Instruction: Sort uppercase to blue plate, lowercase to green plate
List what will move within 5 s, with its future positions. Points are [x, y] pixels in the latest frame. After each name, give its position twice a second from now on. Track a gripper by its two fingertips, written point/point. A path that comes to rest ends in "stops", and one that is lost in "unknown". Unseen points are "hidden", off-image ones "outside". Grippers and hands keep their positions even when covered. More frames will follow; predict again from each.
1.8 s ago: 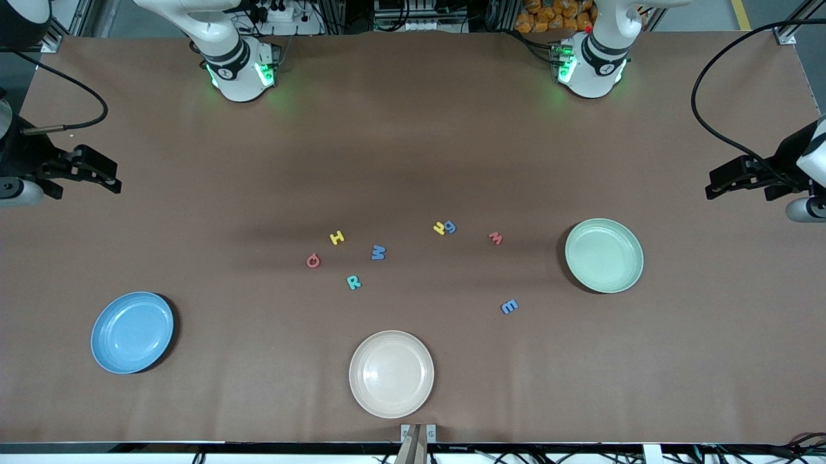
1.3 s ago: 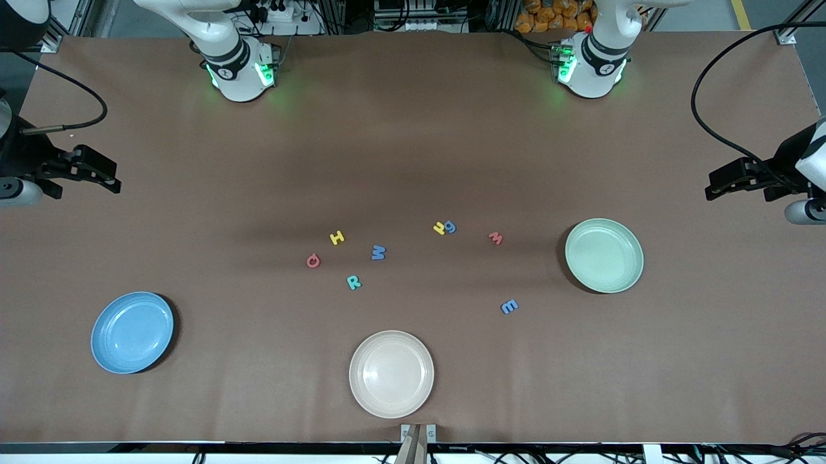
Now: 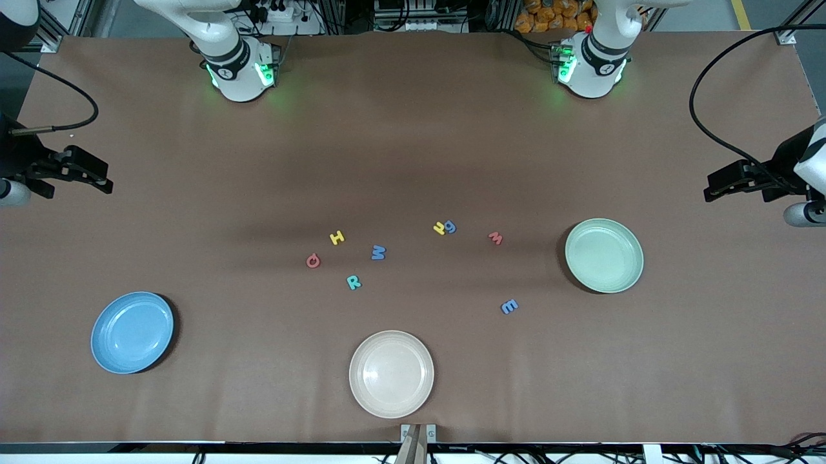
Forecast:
robot's left gripper: [707, 198]/[761, 197] [679, 222]/[730, 219] [621, 263]/[666, 258] [521, 242]/[563, 238] [474, 256]/[511, 241] [447, 260]/[477, 238] [427, 265]/[452, 241] [427, 267]/[445, 239] [418, 261]/[433, 232] [417, 251]/[432, 223] [421, 248]/[437, 221]
robot's right gripper: [57, 194]/[110, 189] [56, 194]/[109, 189] [56, 194]/[109, 190] [59, 215]/[110, 212] [88, 244]/[134, 242] [143, 272]/[185, 271] [221, 281]/[260, 284] [240, 288]/[277, 292] [222, 292]/[258, 298] [192, 296]/[225, 307] [197, 303]/[228, 313]

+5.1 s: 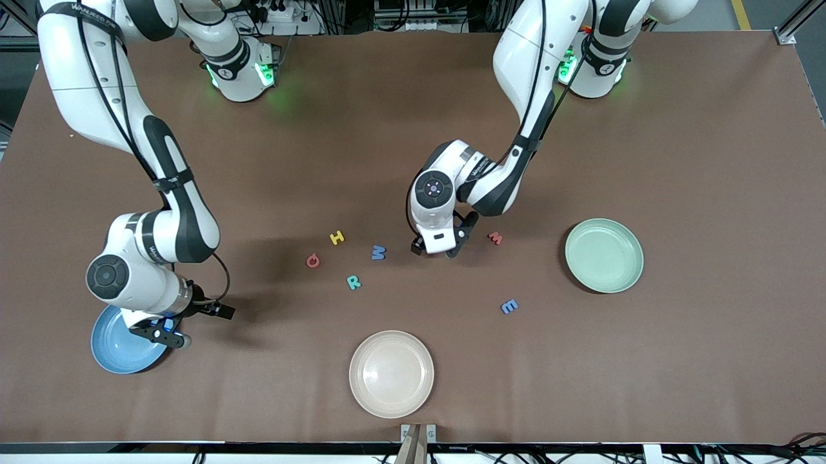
robot's right gripper: [197, 303]/[229, 313] [202, 303]/[234, 313] [210, 303]/[242, 312] [210, 303]/[243, 312] [217, 303]/[249, 311] [232, 304]/[266, 310] [232, 304]/[265, 310] [245, 298]/[277, 309] [253, 286]/[284, 300] [255, 274]/[286, 287] [282, 261]/[312, 272]

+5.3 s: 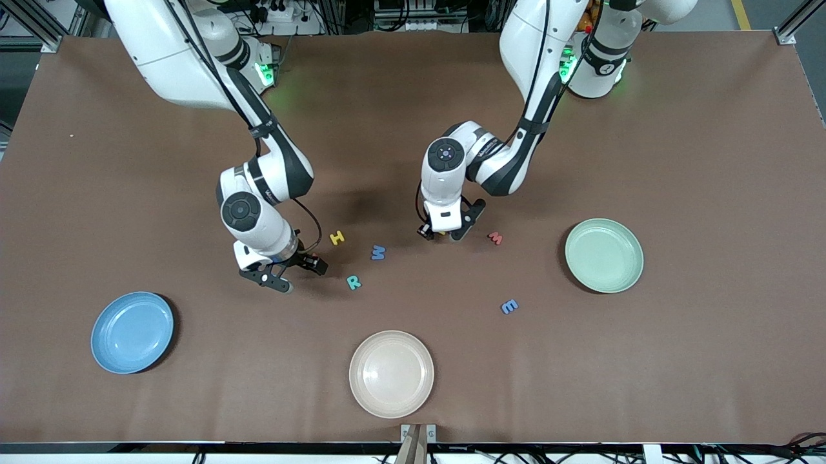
small yellow letter: hidden hidden hidden [440, 232] hidden hidden hidden hidden [608, 255] stops
robot's left gripper: [431, 237]/[441, 224] [432, 236]/[440, 226] [433, 235]/[440, 228] [434, 234]/[439, 228] [438, 232]/[444, 225] [451, 236]/[458, 229] [504, 248]/[513, 243] [572, 249]/[582, 245] [609, 253]/[618, 250] [604, 255]/[614, 252] [599, 257]/[618, 252]
robot's right gripper: [290, 260]/[319, 271] [298, 258]/[326, 269] [299, 257]/[327, 269] [307, 262]/[321, 268] [303, 265]/[314, 271] [240, 281]/[252, 285] [161, 299]/[176, 300] [114, 318]/[131, 315] [106, 324]/[144, 317] [113, 309]/[154, 301] [83, 277]/[126, 272]

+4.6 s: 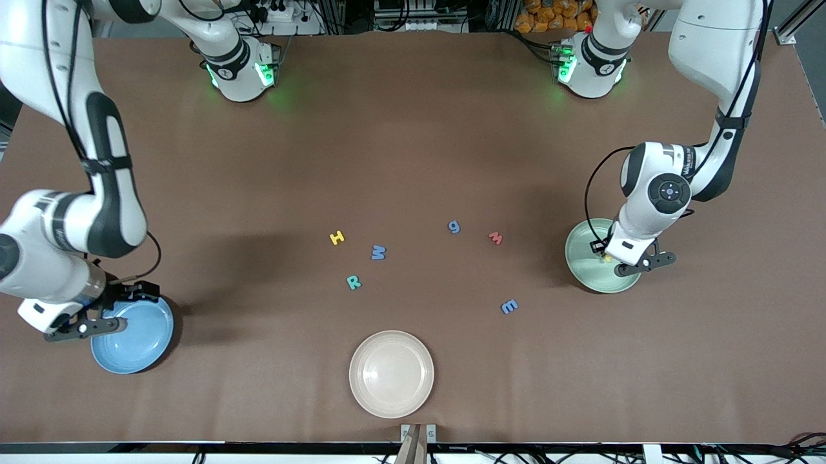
robot's left gripper: [604, 255]/[615, 252] [599, 258]/[617, 253] [559, 243]/[579, 236] [514, 227]/[532, 217] [490, 222]/[507, 213] [464, 225]/[482, 217] [449, 226]/[466, 219] [446, 230]/[463, 223] stops
robot's right gripper: [114, 304]/[155, 297] [75, 273]/[118, 268] [81, 251]/[124, 247] [111, 258]/[151, 255] [126, 236]/[163, 233] [148, 223]/[185, 218] [151, 227]/[188, 222] [147, 227]/[184, 222] stops

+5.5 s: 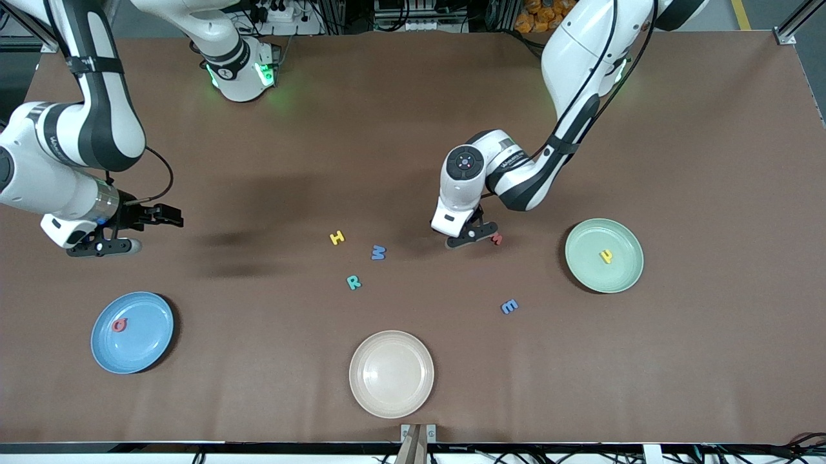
robot's left gripper: [450, 232]/[459, 229] [460, 239]/[469, 236] [486, 244]/[495, 241] [541, 250]/[551, 248] [614, 257]/[625, 256] [613, 258]/[623, 257] [608, 258]/[627, 257] [597, 258]/[617, 256] [575, 266]/[595, 261] [571, 279]/[594, 272] [559, 289]/[583, 279]
robot's right gripper: [145, 227]/[181, 223] [145, 227]/[181, 223] [145, 227]/[181, 223] [147, 227]/[183, 223] [212, 223]/[249, 224] [288, 236]/[325, 240] [333, 252]/[366, 261] [360, 244]/[392, 253] [368, 246]/[398, 254] [371, 248]/[394, 254] [370, 255]/[382, 259]

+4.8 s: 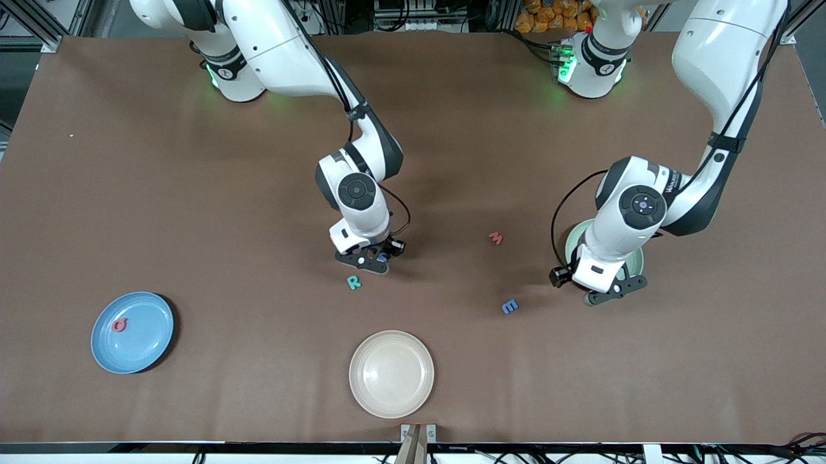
blue letter M: [381, 255] hidden hidden hidden hidden hidden [143, 329] stops
robot's left gripper: [559, 286]/[583, 277] [562, 291]/[587, 279] [560, 296]/[591, 279] [548, 303]/[578, 285] [529, 314]/[557, 295] [511, 316]/[539, 299] [501, 319]/[530, 303] [497, 321]/[525, 305] [494, 320]/[523, 304] stops
robot's right gripper: [376, 251]/[388, 254] [317, 275]/[330, 279] [197, 295]/[211, 297] [132, 310]/[147, 309] [126, 323]/[157, 318] [163, 316]/[201, 312] [219, 284]/[255, 280] [295, 253]/[329, 245] [309, 248]/[340, 235] [318, 242]/[349, 229] [319, 245]/[349, 232]

